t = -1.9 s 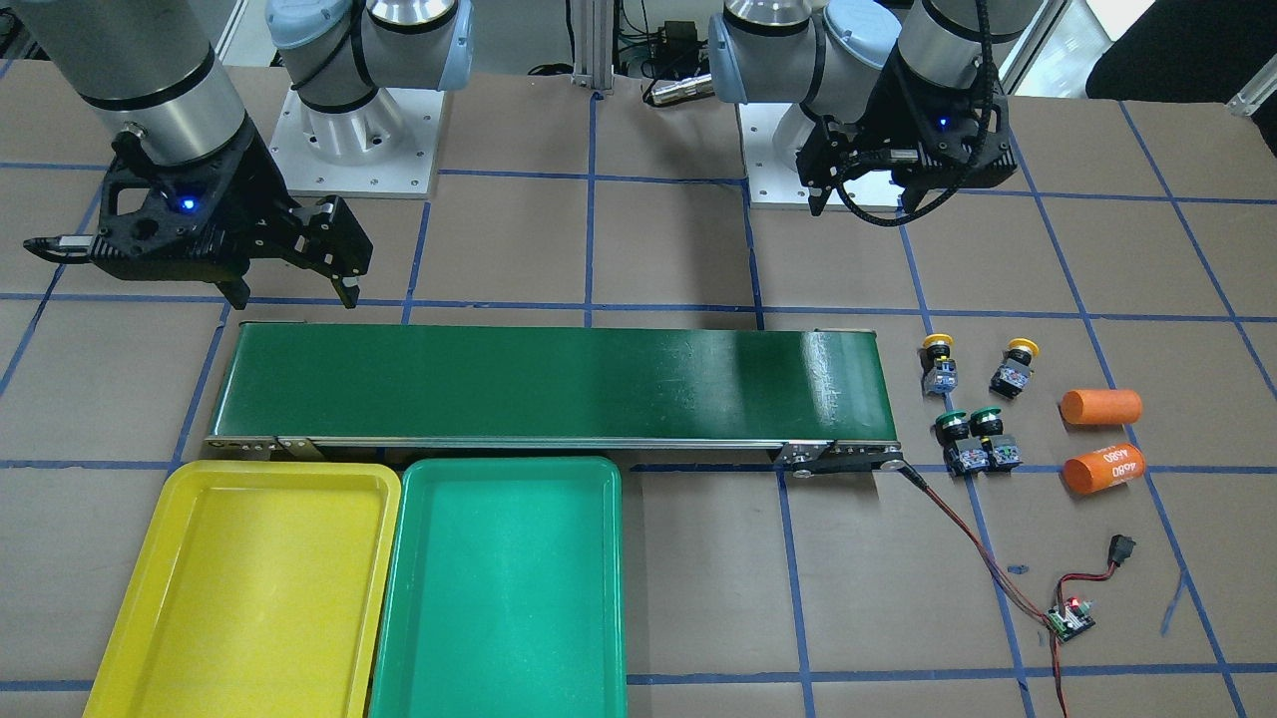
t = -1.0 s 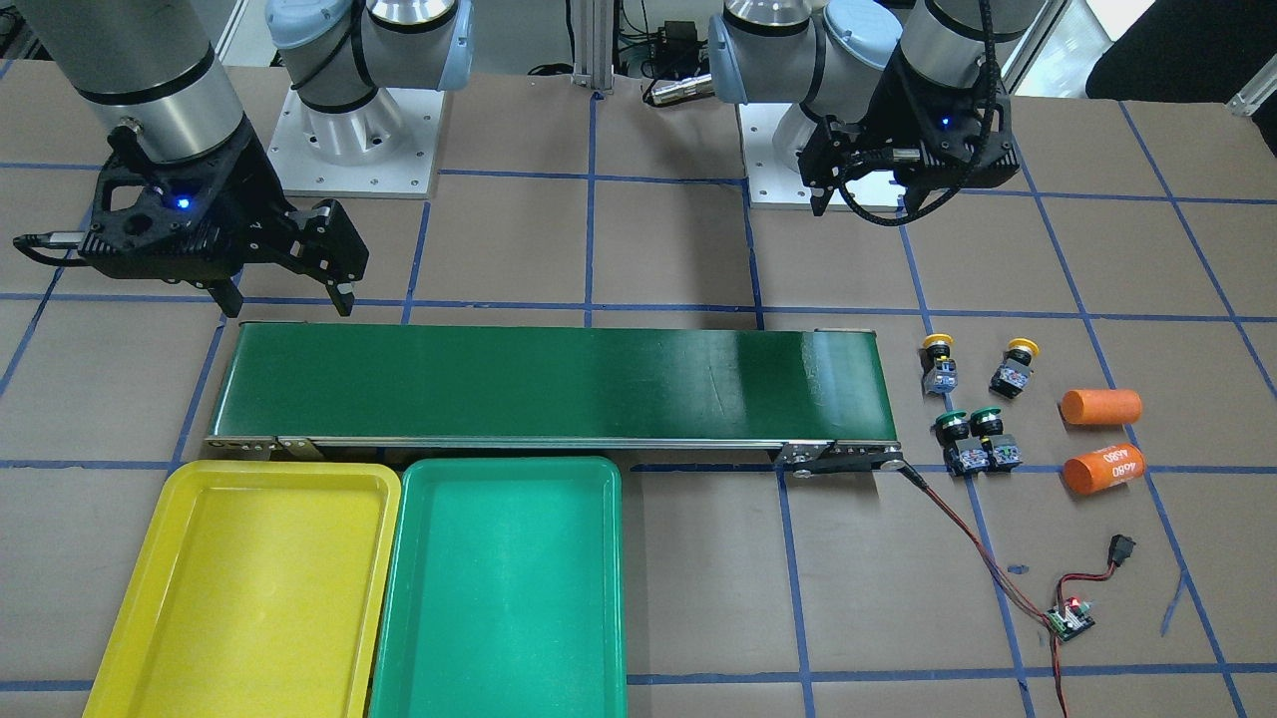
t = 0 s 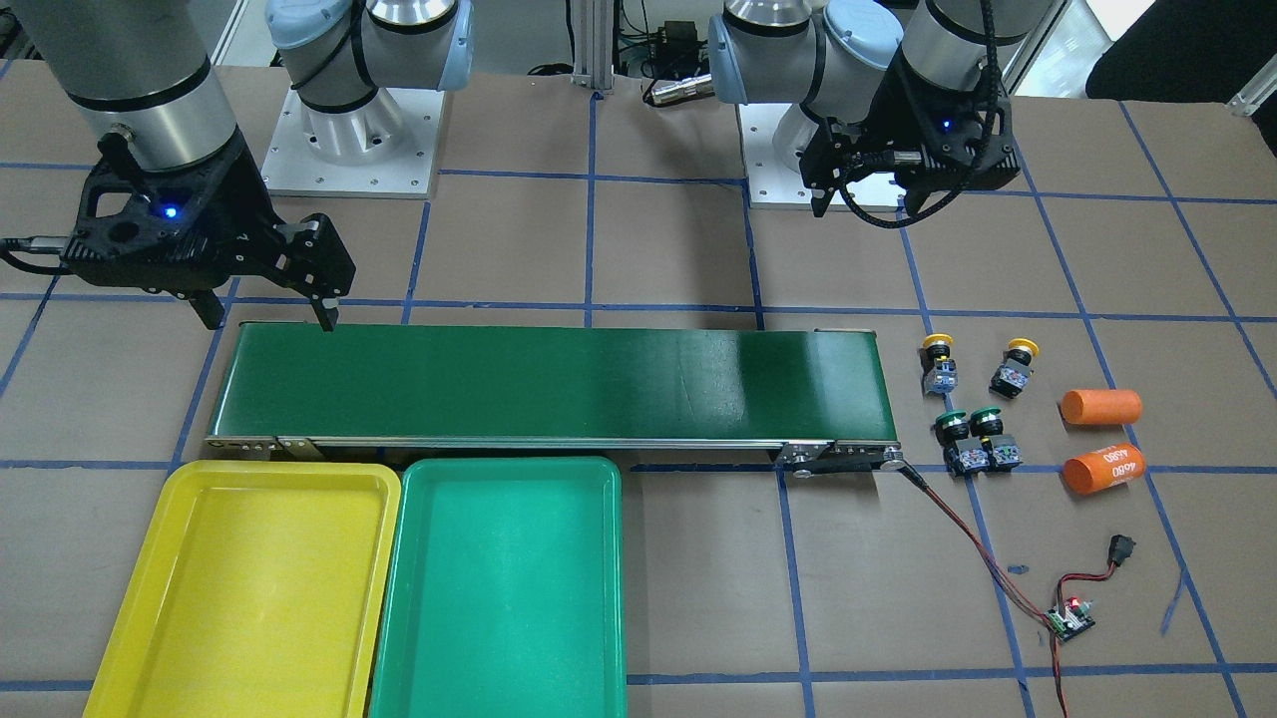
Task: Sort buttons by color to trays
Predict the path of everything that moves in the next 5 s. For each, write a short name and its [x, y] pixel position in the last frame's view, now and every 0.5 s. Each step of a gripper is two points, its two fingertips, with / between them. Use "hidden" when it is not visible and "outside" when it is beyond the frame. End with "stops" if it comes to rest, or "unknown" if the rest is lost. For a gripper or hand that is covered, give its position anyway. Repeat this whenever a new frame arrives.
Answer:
robot's left gripper: [903, 211]/[819, 212] [903, 211]/[819, 211] [926, 210]/[844, 214] [1054, 264]/[980, 277] [1126, 365]/[1056, 383] [1147, 446]/[1079, 463] [1150, 474]/[1085, 491] stops

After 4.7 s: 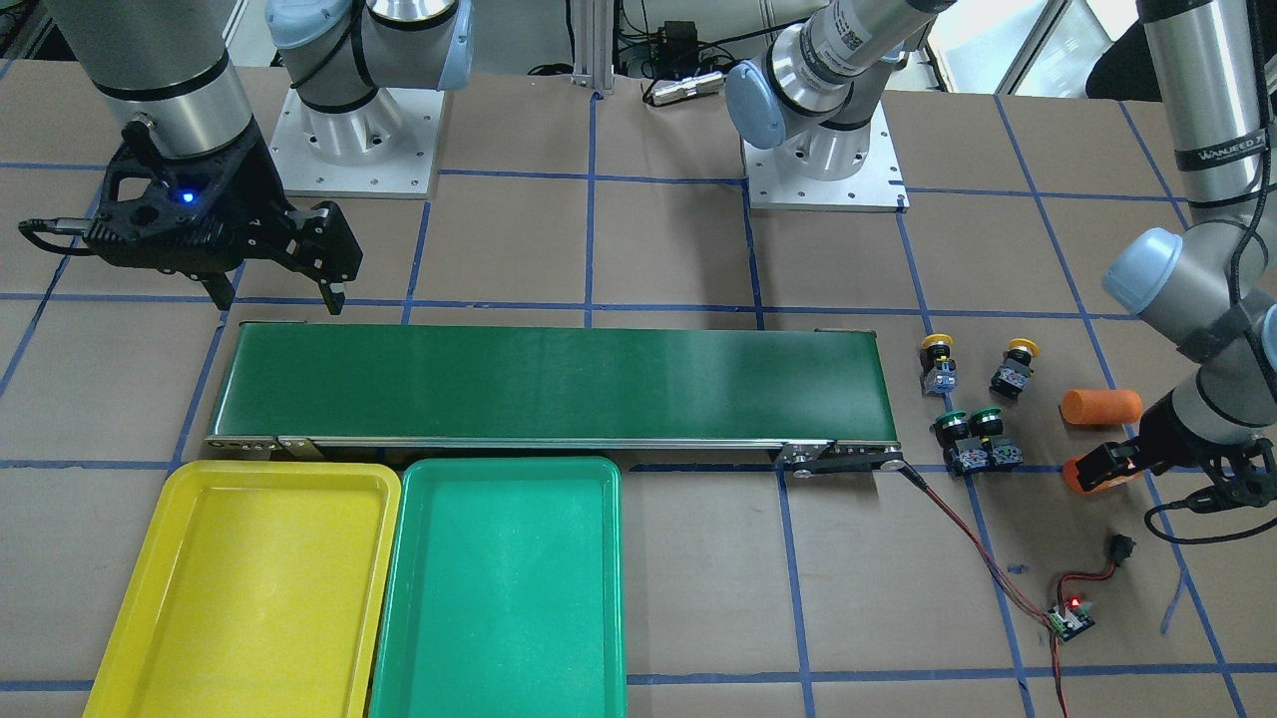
orange cylinder marked 4680: [1103, 469] [1102, 469] [1100, 469] [1097, 462] [1094, 450] [997, 424] [885, 395] [865, 391] [852, 389] [841, 388] [831, 387]
robot's left gripper: [1147, 471]/[1083, 485] [1152, 473]/[1086, 488] [1143, 472]/[1078, 487] [1136, 471]/[1074, 482] [1138, 462]/[1071, 466] [1053, 448]/[979, 438] [925, 410]/[855, 395] [896, 401]/[828, 385] [888, 401]/[821, 385] [896, 392]/[823, 375] [1022, 383]/[939, 373]
robot's right gripper: [335, 309]/[233, 304] [321, 312]/[216, 305] [324, 327]/[222, 321] [323, 323]/[220, 317] [324, 332]/[222, 326] [319, 321]/[214, 315] [341, 293]/[238, 291] [363, 211]/[262, 213] [364, 188]/[264, 192] [368, 203]/[269, 208] [368, 204]/[270, 208]

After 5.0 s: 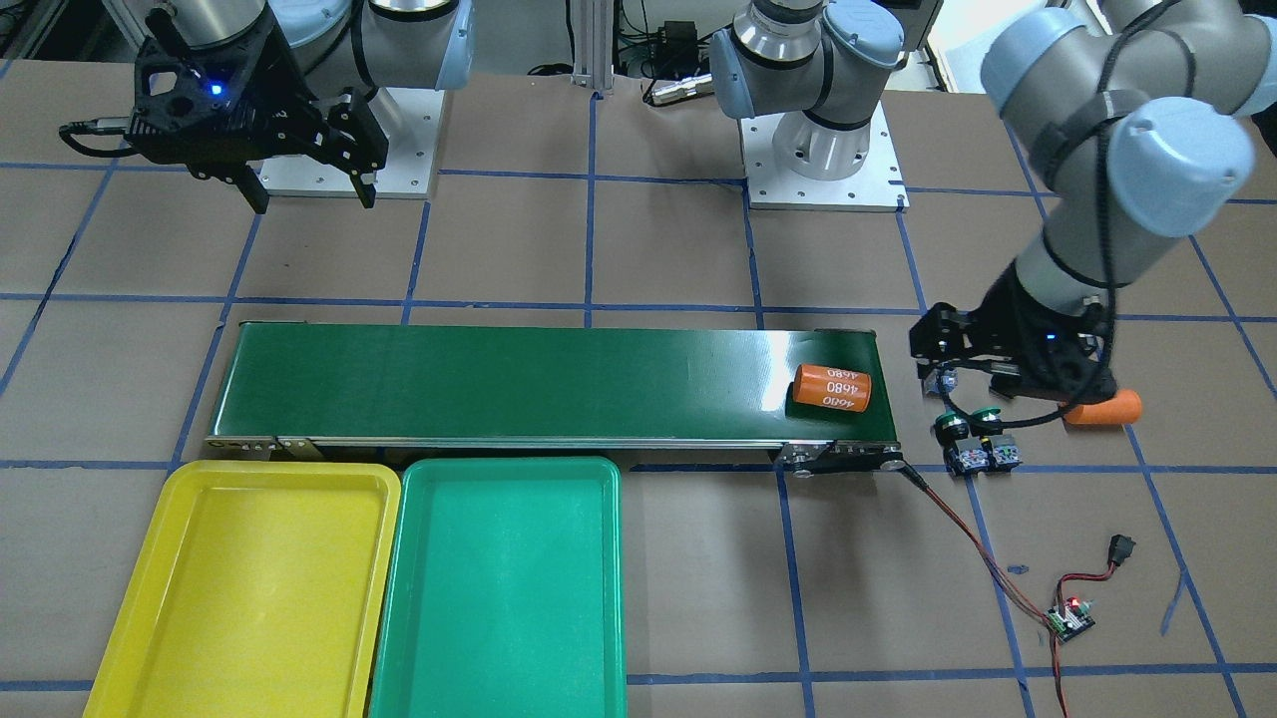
orange cylinder marked 4680: [832, 387] [816, 387] [800, 387] [784, 387] [768, 387] [753, 387] [738, 387] [722, 387] [706, 387] [692, 387] [677, 387]
plain orange cylinder: [1099, 407] [1099, 407] [1099, 407] [1099, 407] [1099, 406] [1098, 404] [1098, 402] [1097, 399] [1095, 395] [1060, 392] [998, 391]
robot's left gripper: [1006, 383]/[923, 372] [1140, 394]/[1063, 387] [1161, 417]/[1093, 412] [1163, 430]/[1095, 425] [1156, 428]/[1092, 424] [1142, 431]/[1080, 425] [1132, 425]/[1072, 419] [1126, 416]/[1067, 409] [1116, 407]/[1062, 400] [1124, 411]/[1063, 401] [1026, 399]/[956, 388]
robot's right gripper: [368, 204]/[270, 208] [365, 208]/[266, 212] [353, 225]/[250, 229] [354, 234]/[253, 238] [357, 238]/[256, 242] stops

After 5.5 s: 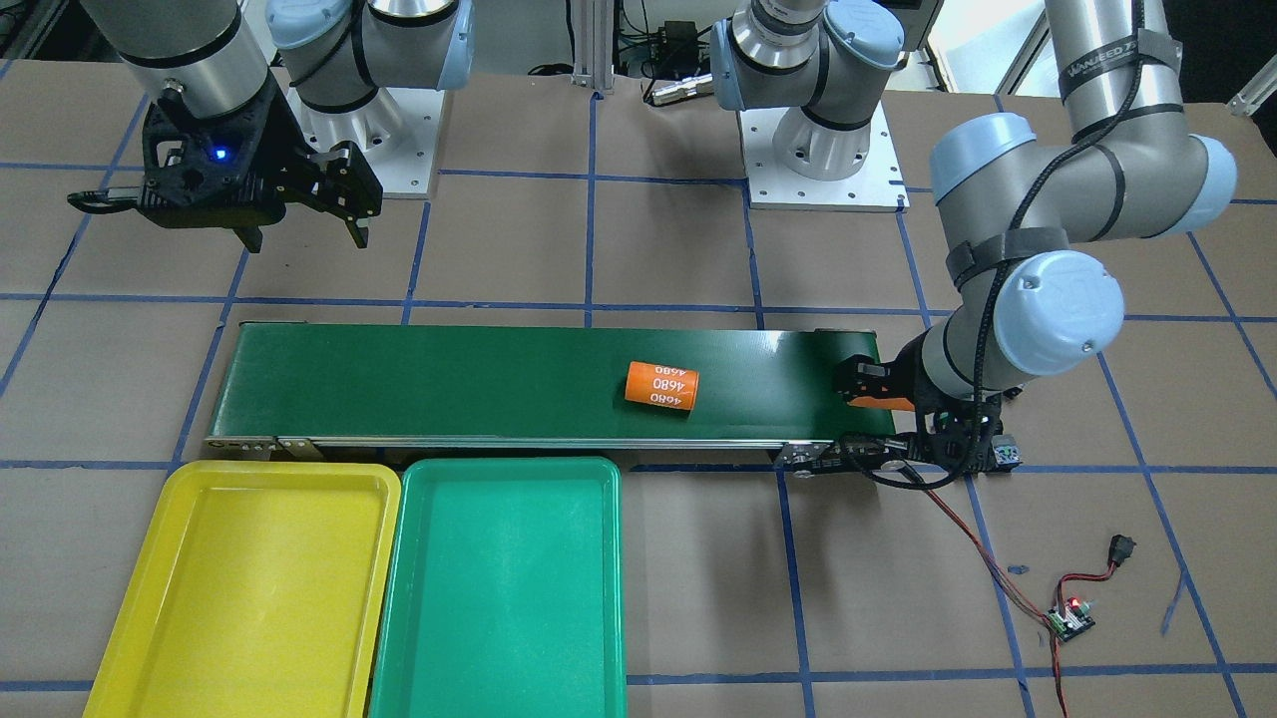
orange cylinder marked 4680: [660, 387] [646, 386] [631, 385] [617, 385] [603, 385] [588, 385] [574, 384] [560, 384] [546, 383] [530, 382] [518, 378]
plain orange cylinder: [884, 393] [862, 395] [841, 397] [832, 391] [820, 391] [807, 391] [794, 391] [780, 391] [766, 391] [750, 390] [736, 385]
yellow push button: hidden hidden [1014, 367] [1014, 367] [1014, 367] [1014, 367] [1014, 367] [1014, 367] [1016, 363] [1011, 353] [952, 356]
robot's left gripper: [918, 404]/[849, 393] [891, 415]/[825, 404] [875, 404]/[808, 392] [908, 387]/[834, 375] [1046, 388]/[971, 372] [1078, 398]/[1010, 372] [1053, 398]/[991, 368] [1039, 399]/[982, 369] [1021, 395]/[988, 377] [1026, 377]/[1000, 366] [995, 366]/[964, 363]

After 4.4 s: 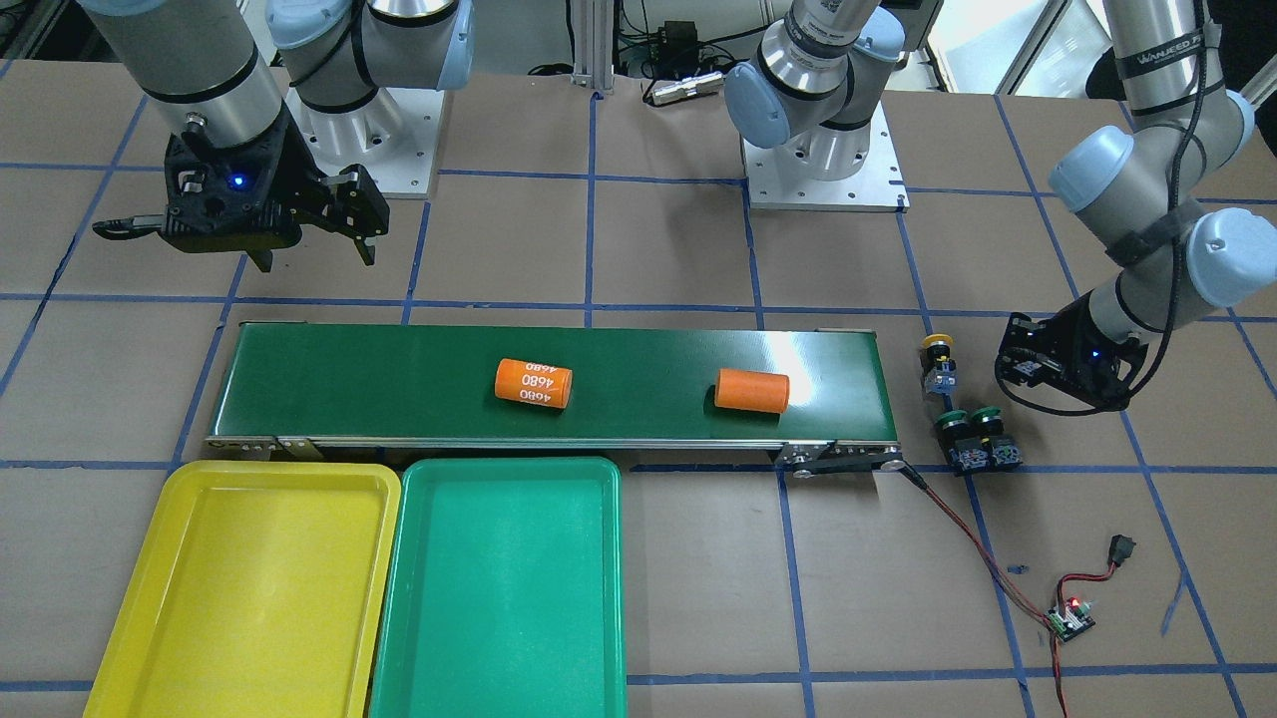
orange cylinder marked 4680: [533, 383] [520, 379] [507, 375] [493, 372] [478, 371] [462, 371] [446, 371] [431, 371] [415, 371] [399, 371] [383, 371]
plain orange cylinder: [752, 391] [739, 386] [725, 381] [710, 379] [694, 379] [680, 379] [665, 379] [650, 378] [635, 377] [619, 377] [604, 377]
yellow push button: [1022, 353] [963, 355] [904, 358] [866, 374] [849, 392] [832, 395] [816, 398] [801, 399] [786, 399] [772, 399] [757, 399]
yellow push button: [938, 365] [938, 365] [938, 365] hidden hidden hidden [938, 365] [938, 365] [938, 365] [951, 364] [970, 364]
robot's left gripper: [1024, 381]/[998, 368] [1012, 364]/[981, 359] [923, 380]/[894, 383] [887, 401]/[859, 404] [870, 419]/[841, 422] [929, 415]/[859, 418] [1056, 418]/[988, 417] [1026, 388]/[965, 381] [984, 372]/[927, 361] [964, 370]/[914, 359] [952, 371]/[931, 367]
robot's right gripper: [368, 259]/[273, 265] [368, 260]/[273, 266] [366, 260]/[271, 265] [362, 251]/[265, 257] [361, 232]/[262, 238] [354, 224]/[252, 230] [354, 240]/[252, 246] [354, 261]/[253, 266] [357, 291]/[256, 296] [360, 308]/[261, 313] [369, 305]/[270, 311]

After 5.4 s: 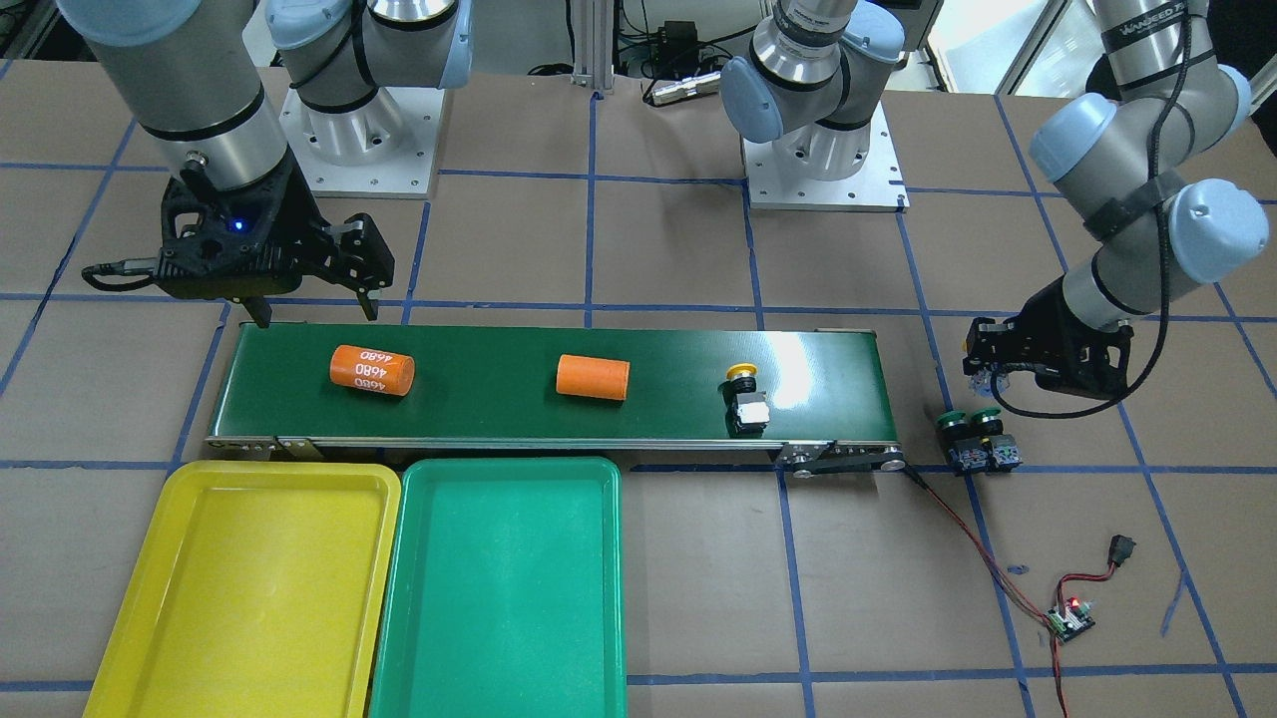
orange cylinder marked 4680: [371, 371] [357, 370] [342, 369] [328, 369] [315, 369] [300, 369] [285, 369] [269, 368] [253, 367] [237, 367] [221, 367]
plain orange cylinder: [593, 377] [578, 377] [564, 377] [550, 376] [536, 375] [522, 375] [506, 375] [491, 375] [477, 375] [463, 375] [450, 375]
yellow push button: [746, 399] [732, 398] [717, 397] [703, 396] [690, 395] [676, 395] [661, 395] [647, 395] [633, 395] [619, 395] [605, 395]
yellow push button: [984, 363] [939, 373] [895, 382] [865, 389] [847, 393] [831, 395] [817, 395] [803, 395] [790, 395] [776, 395] [761, 395]
robot's left gripper: [984, 373]/[962, 369] [941, 383]/[916, 382] [890, 388]/[866, 388] [872, 391]/[847, 391] [896, 381]/[829, 379] [1006, 397]/[933, 395] [1054, 414]/[989, 411] [1027, 424]/[981, 422] [1019, 430]/[976, 428] [1004, 431]/[973, 430] [1011, 424]/[989, 422]
robot's right gripper: [371, 314]/[272, 320] [368, 334]/[269, 340] [362, 343]/[263, 345] [364, 361]/[268, 362] [357, 375]/[261, 375] [353, 389]/[256, 388] [360, 391]/[264, 391] [397, 378]/[301, 385] [500, 353]/[414, 361] [566, 372]/[490, 379] [627, 407]/[555, 416]

